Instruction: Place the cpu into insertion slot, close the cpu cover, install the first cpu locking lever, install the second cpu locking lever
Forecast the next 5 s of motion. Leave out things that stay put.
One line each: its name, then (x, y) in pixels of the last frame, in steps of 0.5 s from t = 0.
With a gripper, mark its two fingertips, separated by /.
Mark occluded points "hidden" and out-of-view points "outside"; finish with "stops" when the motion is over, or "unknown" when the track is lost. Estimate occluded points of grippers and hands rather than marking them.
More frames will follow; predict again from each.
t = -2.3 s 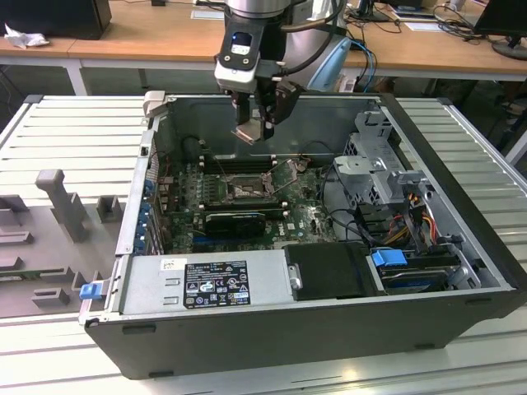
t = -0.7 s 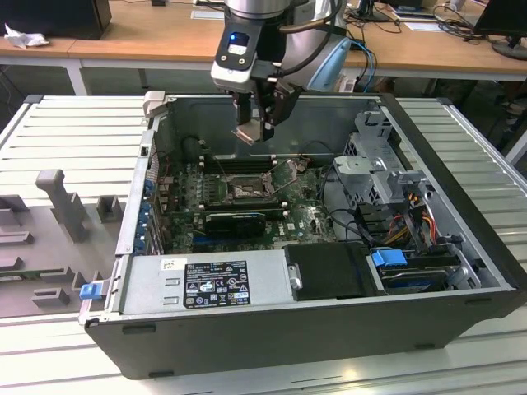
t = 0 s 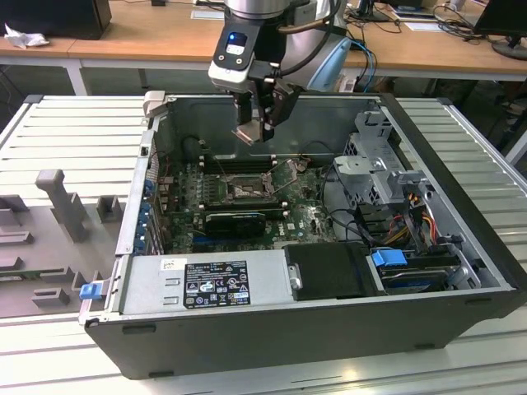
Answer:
silver CPU chip: (253, 132) (253, 132) (253, 132) (253, 133) (253, 135) (254, 136) (254, 137) (255, 138) (255, 140) (255, 143) (254, 147)
gripper: (265, 140)/(247, 126) (265, 140)/(247, 126) (265, 141)/(248, 126) (265, 142)/(249, 127) (264, 144)/(251, 128) (263, 146)/(252, 129) (263, 147)/(254, 130) (262, 148)/(255, 131) (261, 150)/(256, 132) (260, 152)/(256, 135) (258, 159)/(255, 141)

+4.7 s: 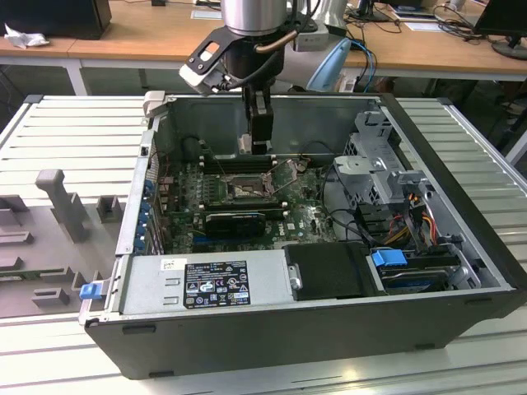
silver CPU chip: (254, 144) (254, 149) (253, 155) (252, 160) (252, 165) (252, 169) (251, 174) (252, 177) (251, 180) (249, 183) (249, 185)
gripper: (259, 154)/(255, 137) (258, 161)/(255, 143) (256, 166)/(254, 148) (255, 171)/(253, 153) (255, 176)/(252, 158) (255, 180)/(252, 162) (254, 184)/(251, 166) (254, 188)/(251, 171) (253, 189)/(250, 172) (250, 191)/(248, 175) (249, 194)/(247, 178)

